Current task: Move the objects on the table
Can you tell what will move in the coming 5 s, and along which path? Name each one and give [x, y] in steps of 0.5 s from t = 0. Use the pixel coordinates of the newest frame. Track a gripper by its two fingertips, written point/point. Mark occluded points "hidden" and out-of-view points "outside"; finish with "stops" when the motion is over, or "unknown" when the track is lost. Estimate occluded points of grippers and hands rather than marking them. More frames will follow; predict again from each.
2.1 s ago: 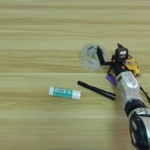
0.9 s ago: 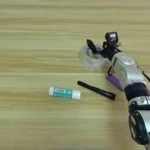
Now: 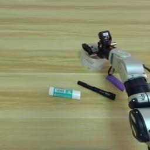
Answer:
clear tape roll: [94, 57] [94, 57] [94, 57] [94, 57] [94, 57] [93, 59] [88, 60] [83, 62] stops
black robot gripper: [82, 44]/[100, 41] [78, 47]/[95, 43] [76, 46]/[93, 43] [75, 51]/[91, 46] [73, 56]/[89, 49] [69, 62]/[85, 55] [65, 72]/[77, 60] [60, 82]/[70, 66] [59, 73]/[68, 52] [58, 92]/[63, 67] [61, 101]/[65, 77]

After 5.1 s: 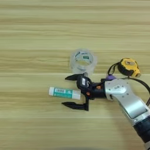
green and white glue stick: [65, 93] [65, 92] [66, 87] [67, 84] stops
black marker pen: hidden [97, 90] [97, 90] [97, 90] [97, 90] [97, 90] [97, 90] [97, 90] [97, 90] [98, 86] [98, 83]
black robot gripper: [61, 103]/[65, 79] [59, 95]/[64, 72] [60, 94]/[65, 71] [61, 92]/[66, 69] [59, 88]/[66, 64] [64, 68]/[74, 46] [73, 73]/[82, 51] [82, 83]/[90, 62] [90, 94]/[97, 73] [93, 87]/[101, 68] [94, 83]/[100, 62]

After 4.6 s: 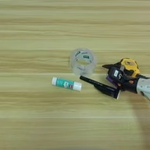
black robot gripper: [94, 85]/[102, 66] [94, 83]/[100, 61] [94, 71]/[102, 51] [97, 60]/[107, 43] [108, 59]/[120, 46] [116, 61]/[130, 50] [119, 64]/[133, 53] [118, 67]/[132, 57] [117, 70]/[132, 60] [117, 70]/[131, 60] [117, 70]/[130, 60]

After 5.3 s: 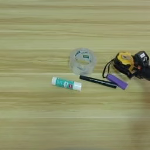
yellow and black tape measure: [125, 62] [111, 54] [94, 56] [79, 69] [73, 81] [66, 93] [64, 98] [64, 99] [65, 101] [65, 100] [65, 99]
black robot gripper: [113, 65]/[127, 54] [100, 60]/[111, 44] [82, 66]/[92, 43] [68, 81]/[76, 55] [64, 94]/[69, 68] [59, 106]/[63, 81] [58, 111]/[61, 86] [58, 112]/[60, 87] [58, 116]/[59, 88] [58, 111]/[58, 85] [59, 98]/[63, 72]

